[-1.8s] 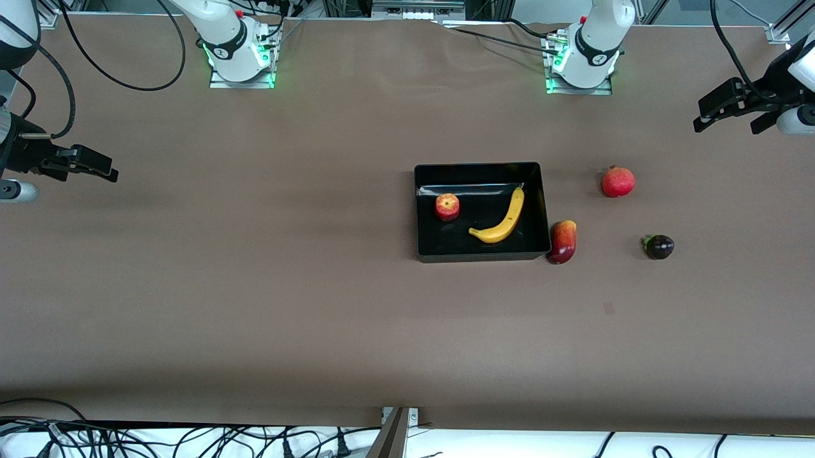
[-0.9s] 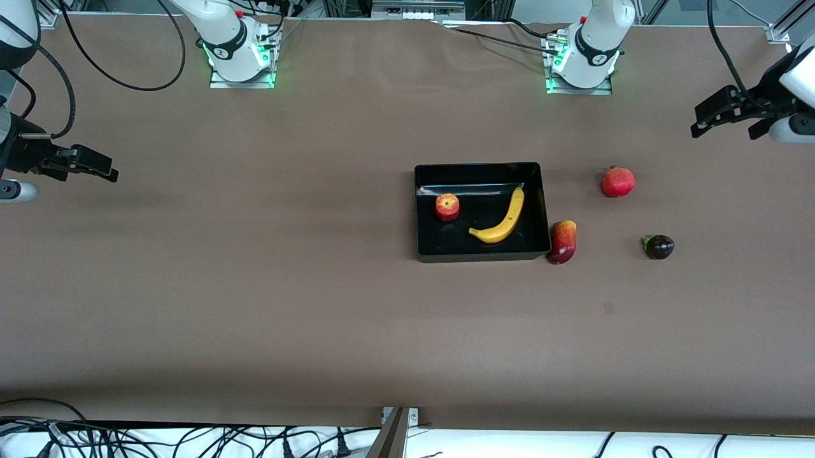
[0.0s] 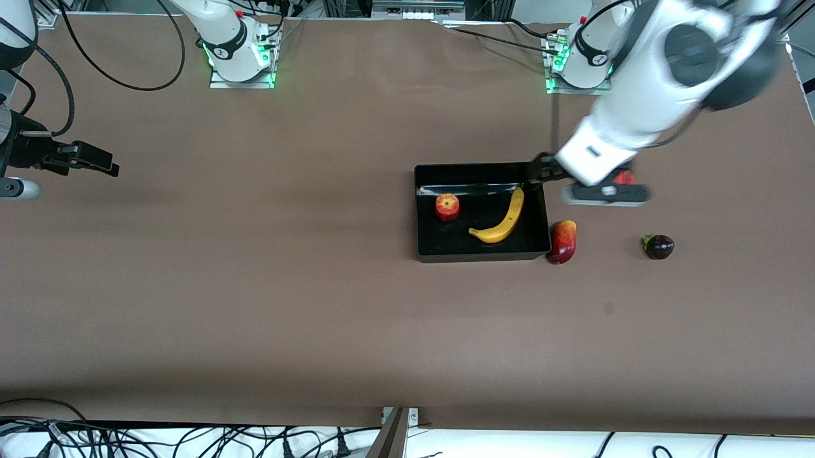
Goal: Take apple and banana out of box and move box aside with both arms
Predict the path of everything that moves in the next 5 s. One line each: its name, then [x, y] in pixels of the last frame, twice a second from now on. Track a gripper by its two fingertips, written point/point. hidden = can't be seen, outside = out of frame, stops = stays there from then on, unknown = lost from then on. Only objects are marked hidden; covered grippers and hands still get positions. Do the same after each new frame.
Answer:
small red-yellow apple: [447, 206] [447, 206] hidden hidden hidden hidden hidden [596, 213] [598, 216] stops
robot's left gripper: [531, 186]/[575, 187] [453, 195]/[490, 195] [437, 205]/[470, 206] [430, 203]/[462, 206] [435, 207]/[461, 208] [450, 209]/[473, 211] [543, 199]/[569, 205] [596, 212]/[618, 220] [589, 219]/[611, 226] [589, 207]/[623, 220] [523, 179]/[559, 190]

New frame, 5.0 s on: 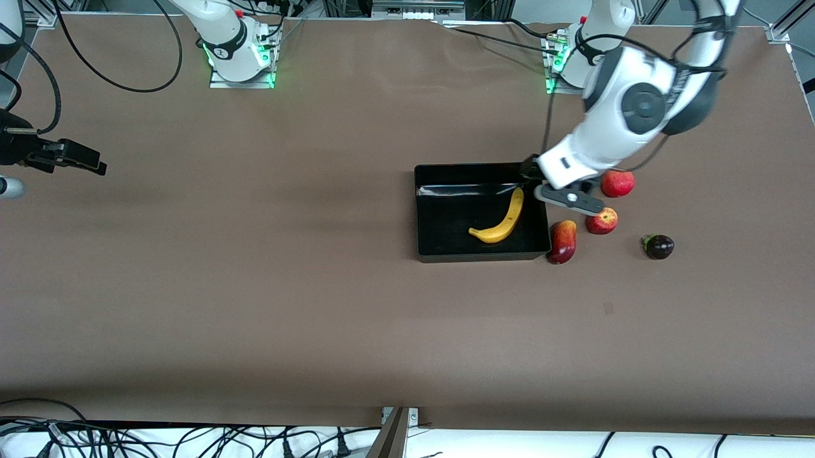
yellow banana: [503, 221] [503, 221] [503, 221] [503, 221] [501, 219] [496, 214] [492, 211] [511, 214] [562, 203] [585, 222] [598, 250]
robot's left gripper: [528, 180]/[565, 191] [492, 182]/[526, 193] [483, 187]/[514, 203] [489, 202]/[516, 222] [487, 202]/[512, 222] [484, 204]/[509, 223] [491, 212]/[500, 219] [506, 215]/[516, 222] [550, 192]/[562, 199] [608, 244]/[618, 254] [607, 272]/[619, 284]
robot's right gripper: [55, 168]/[102, 170] [55, 168]/[102, 170] [55, 168]/[102, 170] [55, 168]/[102, 170] [55, 168]/[102, 170] [53, 168]/[100, 171] [53, 168]/[100, 171] [55, 169]/[102, 171] [65, 176]/[113, 177] [153, 194]/[197, 187] [300, 209]/[340, 207]

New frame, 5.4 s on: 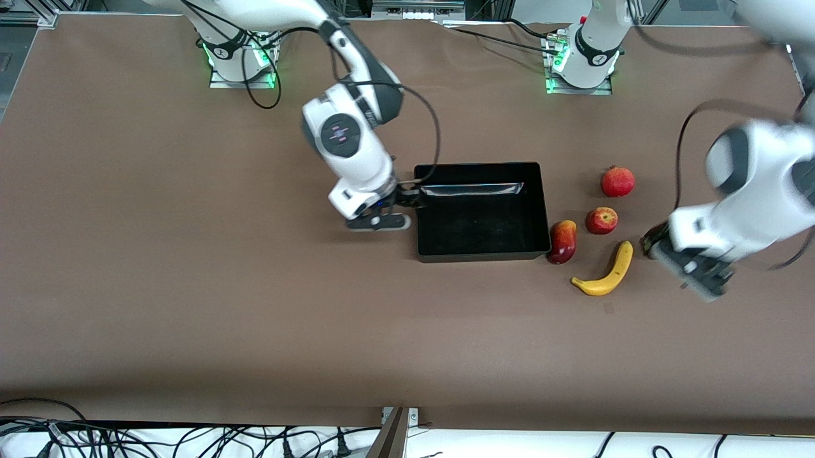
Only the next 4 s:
black rectangular box: [481, 211] [480, 213] [449, 220] [365, 229] [293, 229] [230, 229] stops
robot's left gripper: [646, 255]/[680, 284] [687, 131]/[741, 149] [683, 116]/[736, 123] [696, 115]/[750, 121] [706, 113]/[762, 118] [702, 108]/[759, 113] [709, 105]/[765, 110] [721, 106]/[778, 109] [725, 104]/[783, 107]
robot's right gripper: [378, 210]/[414, 209] [412, 209]/[429, 209] [402, 216]/[404, 216] [274, 232]/[276, 232] [180, 229]/[181, 229] [157, 216]/[172, 217] [103, 198]/[144, 199] [66, 181]/[113, 180] [59, 165]/[108, 167]

